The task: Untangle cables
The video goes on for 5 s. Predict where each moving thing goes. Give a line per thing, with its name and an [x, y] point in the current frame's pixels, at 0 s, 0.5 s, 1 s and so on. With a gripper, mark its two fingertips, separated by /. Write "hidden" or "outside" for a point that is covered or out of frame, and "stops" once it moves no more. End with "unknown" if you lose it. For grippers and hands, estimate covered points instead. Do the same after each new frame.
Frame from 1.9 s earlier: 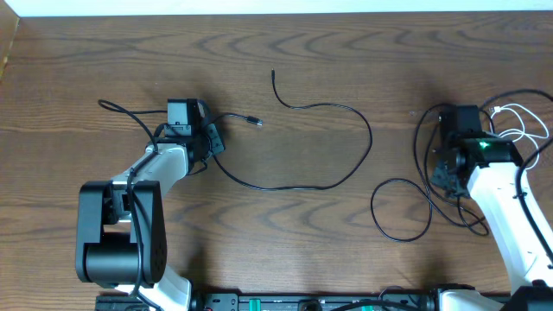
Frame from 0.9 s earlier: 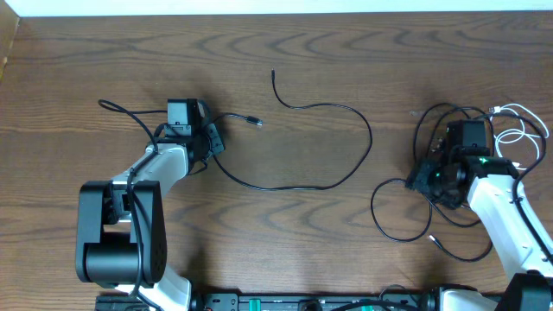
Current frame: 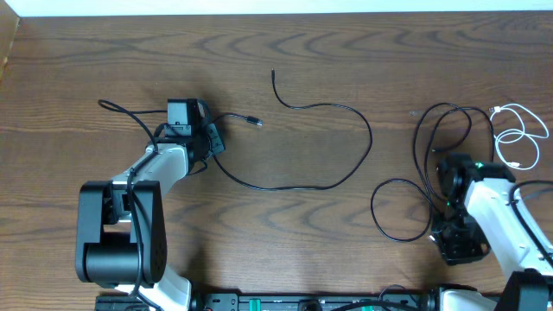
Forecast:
long black cable: [445, 177] [445, 177] [446, 159] [447, 147] stops
robot's left gripper: [209, 141]/[216, 139] [209, 141]/[216, 138] [209, 141]/[216, 138] [209, 141]/[216, 138] [209, 141]/[216, 138] [209, 140]/[216, 138] [213, 140]/[220, 138] [219, 136]/[225, 134] stops
robot's right gripper: [450, 260]/[451, 263] [437, 247]/[437, 247] [435, 192]/[436, 193] [440, 178]/[440, 178] [435, 189]/[435, 189] [403, 159]/[404, 160] [365, 162]/[367, 163] [358, 144]/[373, 151] [365, 148]/[380, 156] [362, 145]/[378, 153] [356, 113]/[377, 118]

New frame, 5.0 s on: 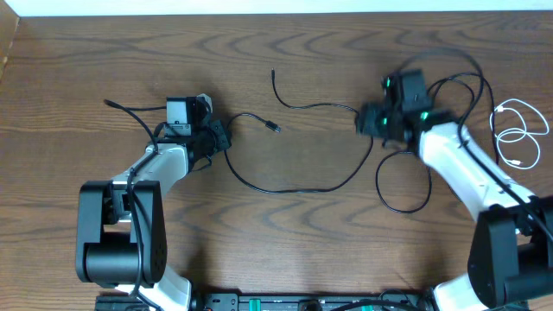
short black USB cable: [299, 145] [305, 146] [302, 148] [297, 153] [289, 167] [282, 180] [284, 186] [285, 195] [291, 200] [301, 198] [307, 194]
robot's left gripper: [222, 135]/[229, 133] [244, 134]/[251, 133] [243, 134]/[250, 132] [243, 133]/[250, 132] [228, 134]/[235, 132] stops
robot's right gripper: [356, 113]/[377, 118] [343, 86]/[371, 88] [314, 99]/[344, 97] [285, 120]/[311, 112] [265, 145]/[287, 132] [273, 165]/[290, 155] [282, 174]/[298, 164] [289, 187]/[303, 175] [316, 184]/[316, 183] [331, 179]/[332, 179] [335, 178]/[336, 177]

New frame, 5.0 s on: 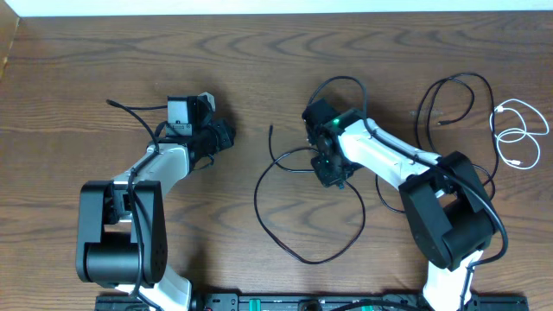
short black USB cable: [307, 194] [312, 197] [320, 202] [317, 202] [317, 202] [317, 203] [315, 204] [305, 202] [306, 194] [310, 191] [309, 190]
robot's right gripper: [335, 178]/[336, 177] [339, 179]/[339, 179] [343, 196]/[364, 186] [335, 200]/[364, 187] [302, 177]/[333, 158] [278, 176]/[299, 152] [282, 179]/[294, 162] [293, 172]/[293, 172] [309, 161]/[309, 161] [312, 163]/[312, 163] [306, 158]/[316, 153]

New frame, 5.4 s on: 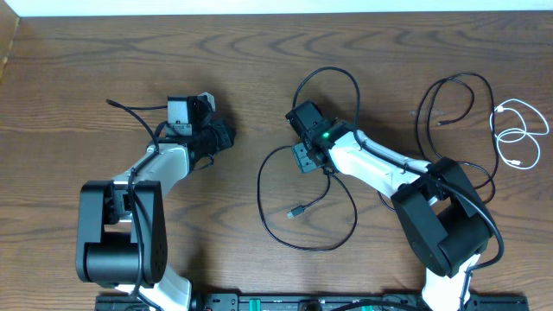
short black USB cable: [308, 188] [309, 188] [309, 184] [306, 182] [300, 184] [297, 189] [299, 194] [303, 181] [312, 168] [321, 156] [322, 156]
robot's left gripper: [226, 133]/[233, 131] [226, 133]/[233, 131] [226, 133]/[233, 131] [226, 133]/[233, 131] [232, 132]/[239, 130] [238, 131]/[244, 129] stops
robot's right gripper: [304, 156]/[328, 148] [310, 155]/[337, 150] [327, 158]/[331, 157] [327, 164]/[327, 164] [321, 162]/[321, 162] [323, 168]/[323, 168] [328, 177]/[328, 177] [333, 162]/[333, 162] [356, 137]/[356, 137] [364, 140]/[375, 144] [362, 139]/[382, 149]

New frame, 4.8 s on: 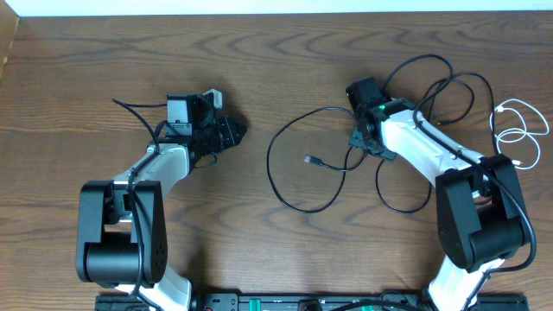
short black USB cable: [322, 156] [322, 155] [320, 154] [318, 154] [309, 155] [308, 160] [306, 165] [307, 170] [308, 171] [304, 172] [302, 173]
robot's right gripper: [364, 140]/[386, 149] [358, 139]/[377, 149] [337, 141]/[367, 149] [321, 158]/[354, 165] [332, 169]/[337, 171] [332, 168]/[332, 168] [338, 143]/[338, 143] [352, 158]/[352, 158] [345, 163]/[345, 163] [328, 193]/[340, 202] [336, 195]/[352, 201]

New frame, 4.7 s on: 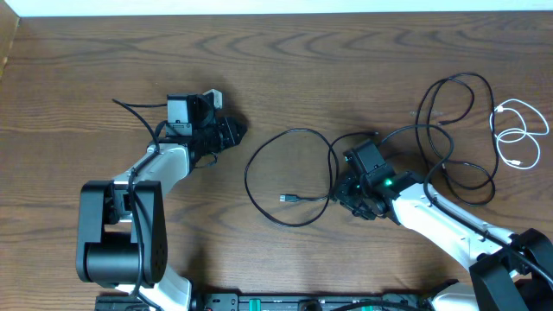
short black USB cable: [302, 173] [302, 173] [302, 173] [301, 173] [300, 173] [306, 173] [316, 168] [328, 161] [337, 155] stops
robot's right gripper: [331, 192]/[348, 203] [313, 181]/[335, 184] [305, 209]/[324, 186] [307, 221]/[317, 194] [302, 222]/[311, 193] [313, 218]/[315, 208] [306, 207]/[306, 207] [312, 188]/[312, 188] [306, 173]/[306, 173] [288, 156]/[306, 156] [287, 155]/[309, 154]

